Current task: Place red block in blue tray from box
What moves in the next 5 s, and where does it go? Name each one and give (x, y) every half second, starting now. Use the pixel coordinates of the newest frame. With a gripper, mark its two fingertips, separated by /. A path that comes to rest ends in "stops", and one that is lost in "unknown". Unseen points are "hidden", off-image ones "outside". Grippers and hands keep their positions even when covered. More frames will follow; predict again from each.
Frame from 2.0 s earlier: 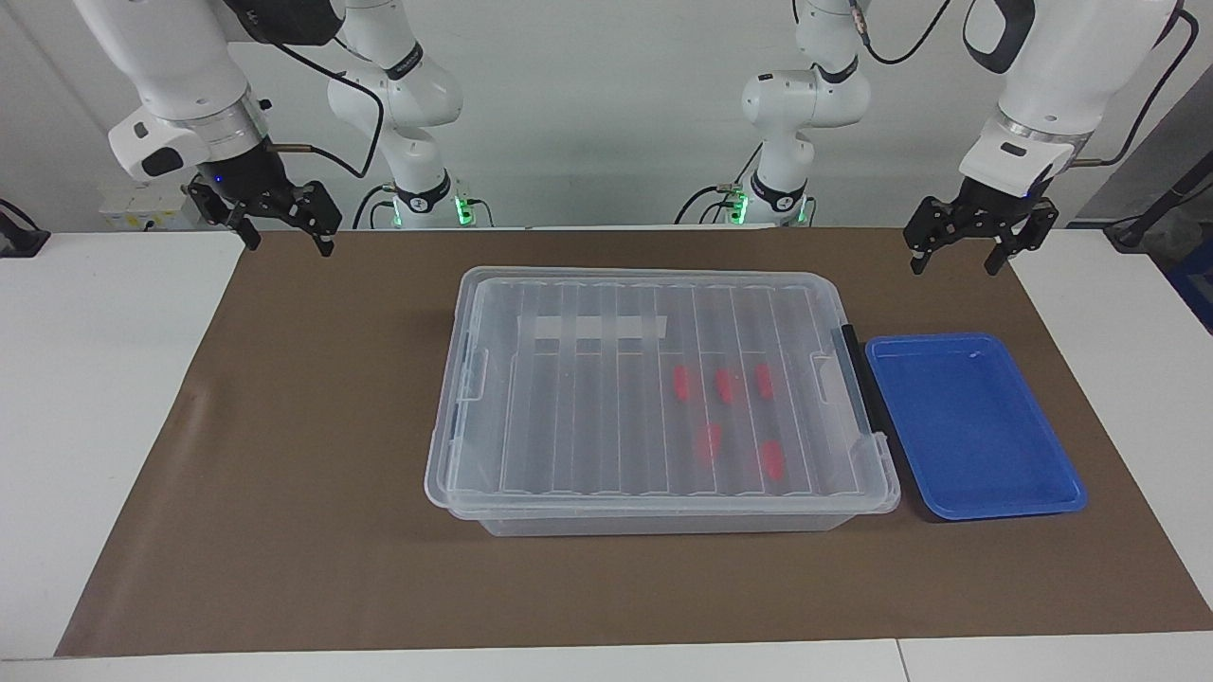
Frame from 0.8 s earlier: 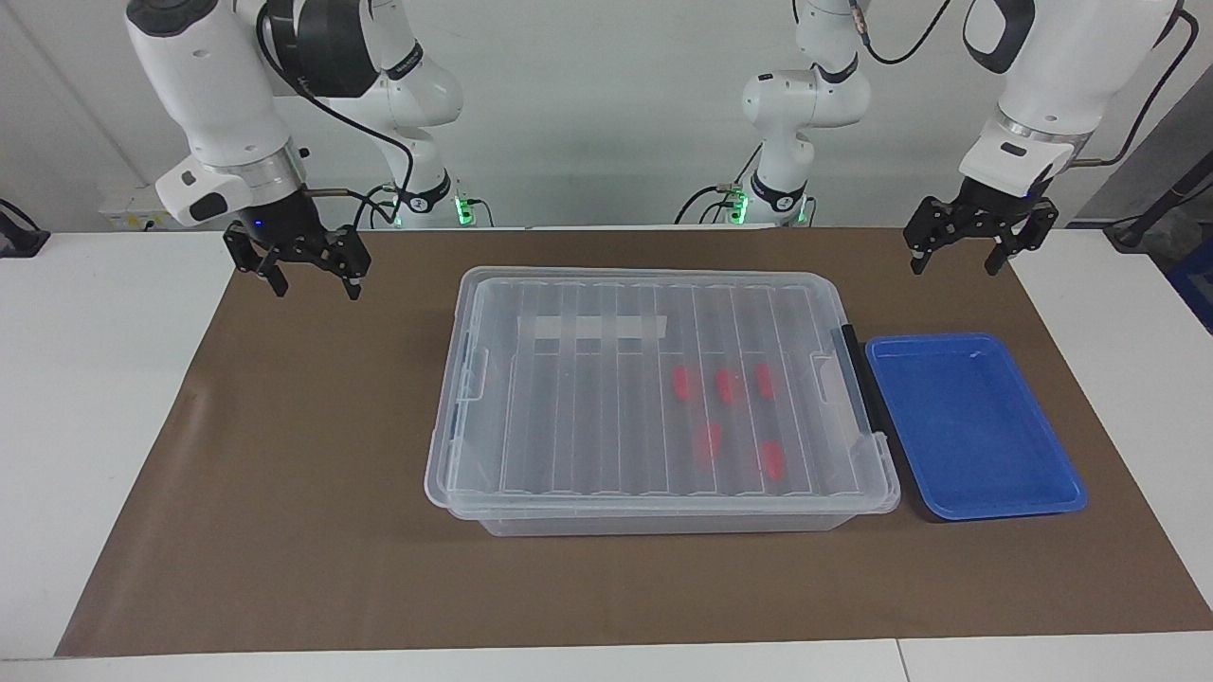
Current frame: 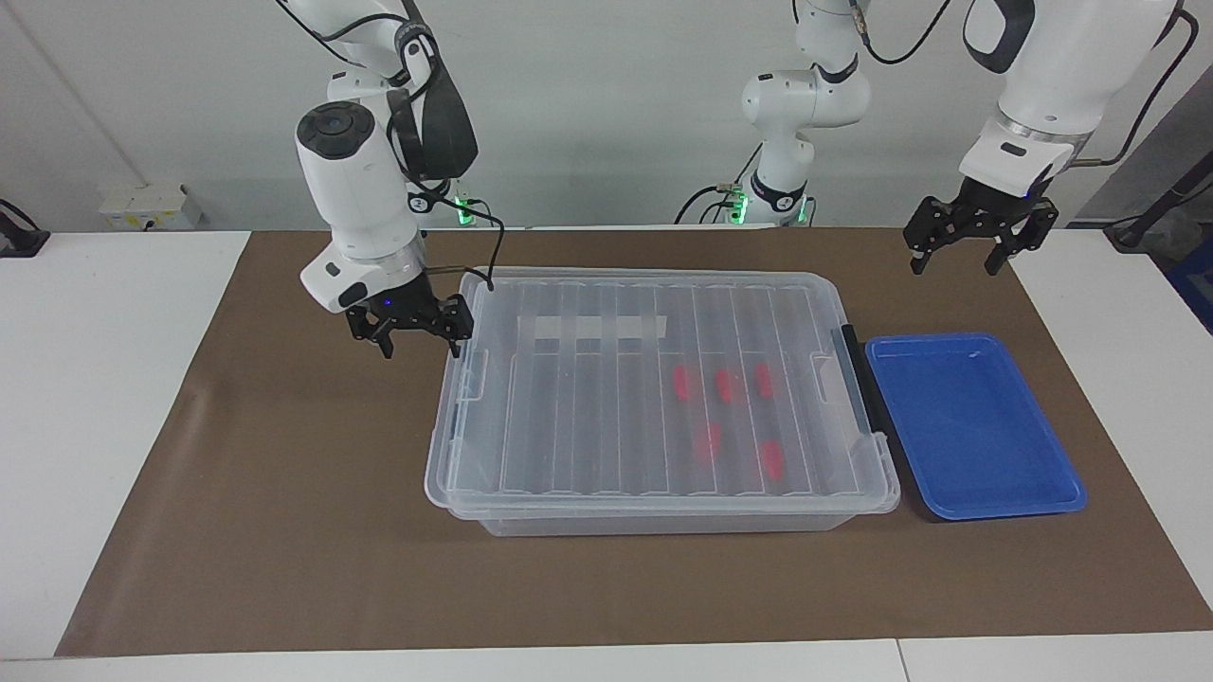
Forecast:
clear plastic lid: (652, 383) (652, 383) (652, 383) (651, 383) (617, 383) (573, 383) (515, 381) (486, 381) stops
robot's left gripper: (922, 269)/(991, 269) (922, 269)/(991, 269) (922, 269)/(991, 269) (922, 269)/(991, 269) (922, 269)/(991, 269) (922, 269)/(991, 269) (922, 269)/(991, 269) (922, 269)/(991, 269) (922, 269)/(991, 269) (922, 269)/(991, 269) (892, 276)/(957, 271)
robot's right gripper: (390, 353)/(452, 353) (401, 363)/(462, 364) (403, 368)/(464, 368) (395, 371)/(456, 372) (362, 379)/(425, 376) (317, 386)/(382, 378) (264, 390)/(330, 374) (228, 388)/(295, 368) (233, 385)/(299, 365) (248, 346)/(317, 338) (235, 302)/(303, 304)

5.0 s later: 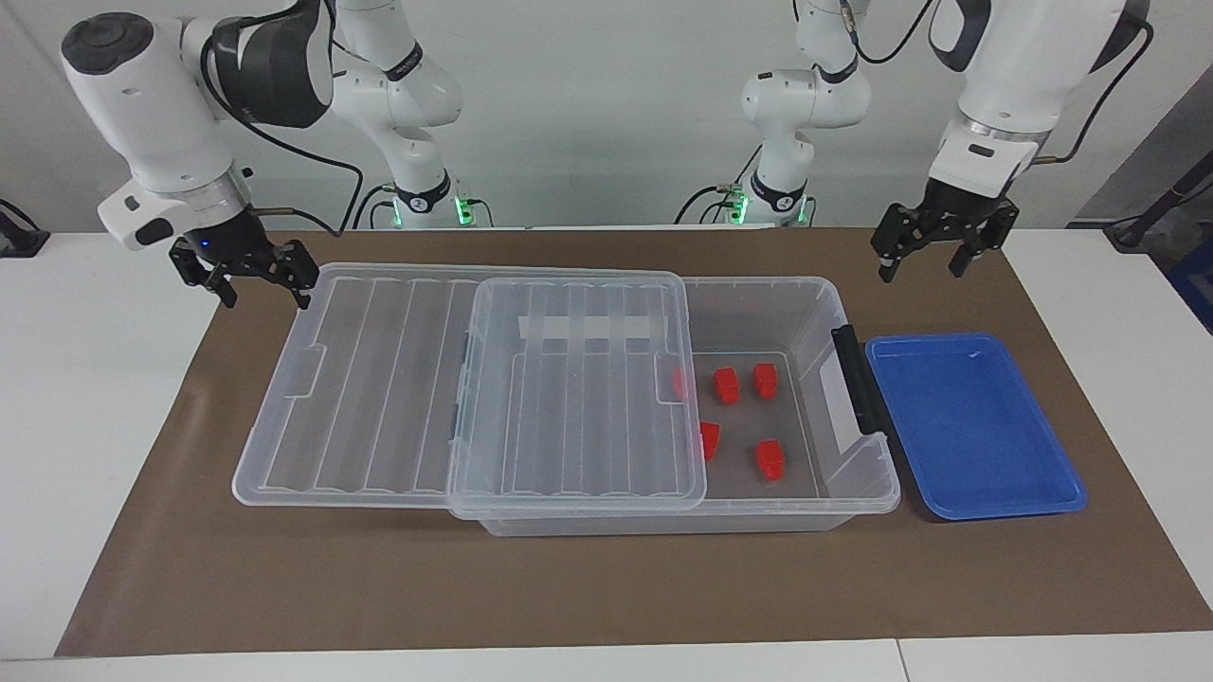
robot's left gripper: (891, 277)/(956, 271) (782, 323)/(837, 314) (749, 389)/(794, 376) (749, 421)/(800, 411) (751, 462)/(799, 453) (758, 463)/(809, 456) (757, 459)/(806, 449) (744, 458)/(789, 445) stops
robot's right gripper: (235, 302)/(303, 304) (235, 260)/(303, 263) (268, 250)/(338, 255) stops

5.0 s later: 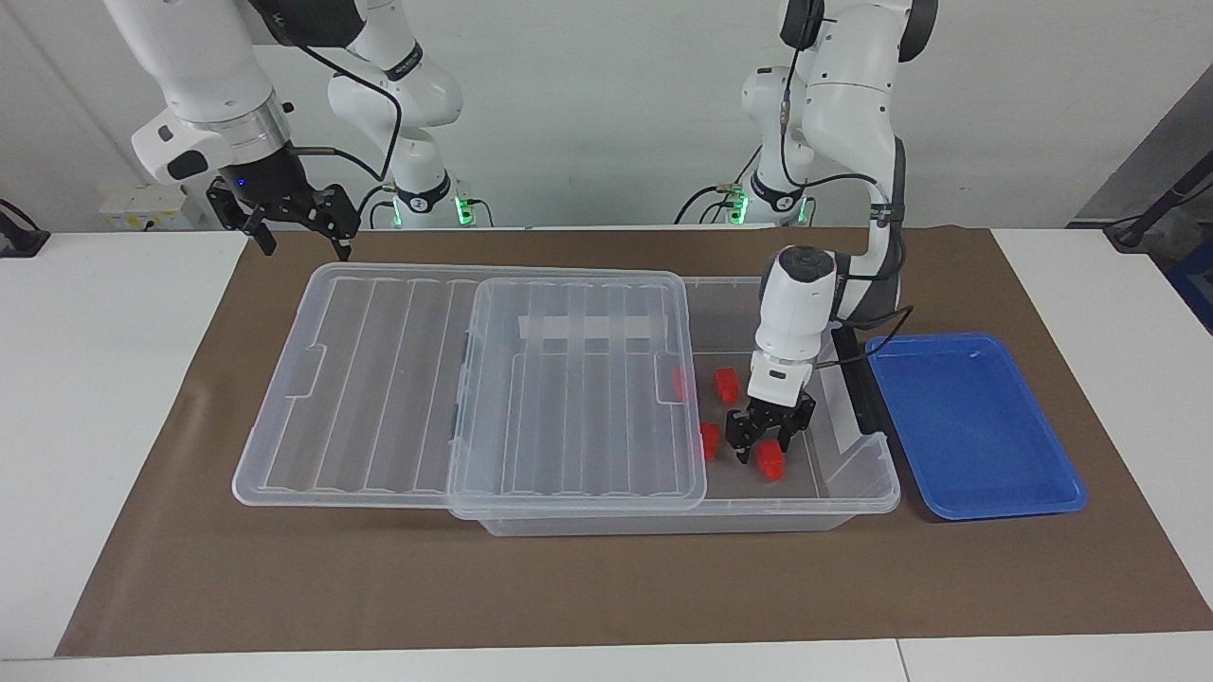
red block: (770, 460) (769, 461) (769, 460) (772, 455) (783, 421) (819, 357) (897, 346) (993, 368) (997, 398) (962, 412) (941, 416)
robot's left gripper: (746, 461)/(782, 451) (749, 462)/(777, 453) (754, 462)/(771, 457) (754, 458)/(771, 453) (772, 420)/(790, 413) (789, 358)/(808, 350) (917, 316)/(941, 313) (1002, 346)/(1028, 346) (982, 391)/(1004, 393) (949, 407)/(970, 407) (928, 409)/(947, 409)
robot's right gripper: (274, 249)/(343, 255) (273, 250)/(343, 256) (274, 251)/(343, 256) (274, 251)/(343, 256) (274, 253)/(343, 258) (267, 262)/(337, 267) (253, 298)/(282, 301) (241, 328)/(241, 328) (236, 362)/(236, 362) (253, 385)/(253, 385) (284, 388)/(284, 388)

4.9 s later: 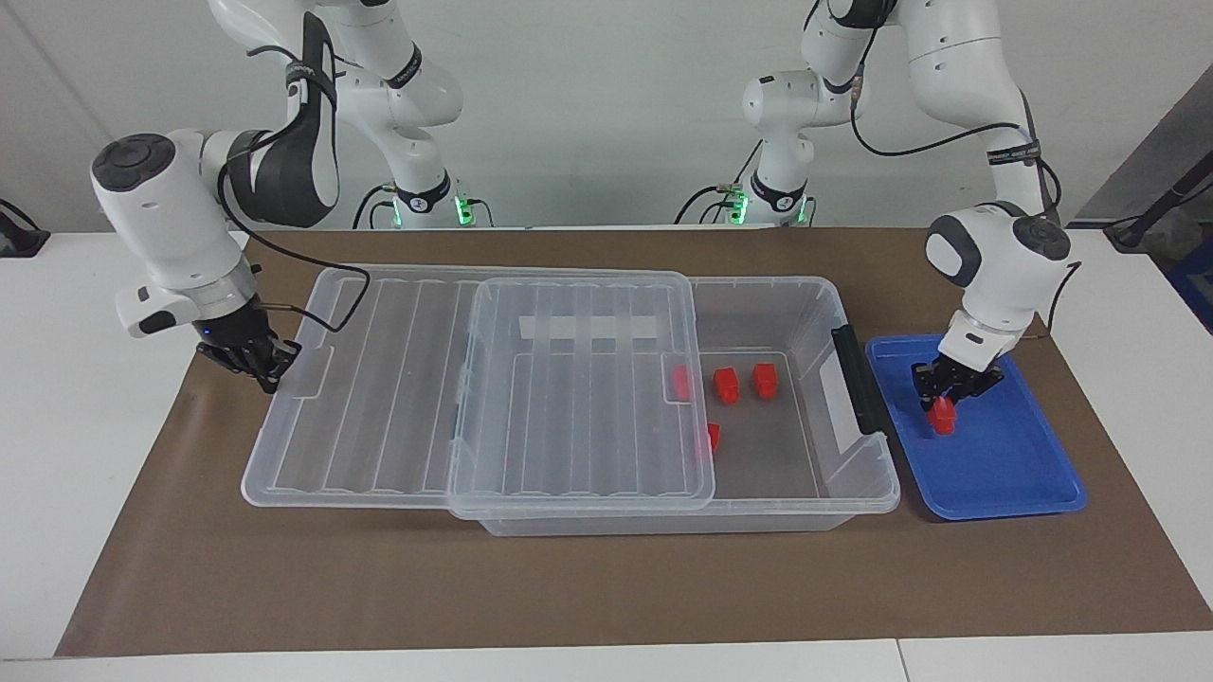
clear plastic lid: (489, 381) (544, 381) (593, 381) (628, 381) (648, 382) stops
robot's left gripper: (931, 409)/(950, 409) (925, 412)/(943, 412) (921, 413)/(944, 413) (915, 409)/(967, 408) (959, 375)/(1018, 377) (924, 314)/(991, 323) (900, 256)/(966, 271) (951, 201)/(1025, 211) (931, 252)/(1002, 264) (921, 273)/(992, 285) (928, 262)/(999, 274)
robot's right gripper: (272, 387)/(272, 387) (322, 389)/(322, 389) (382, 387)/(382, 387) (421, 381)/(421, 381) (437, 378)/(437, 377) (439, 377)/(440, 377) (432, 372)/(432, 372) (349, 336)/(379, 336) (258, 281)/(324, 289) (242, 249)/(310, 258) (249, 246)/(317, 255)

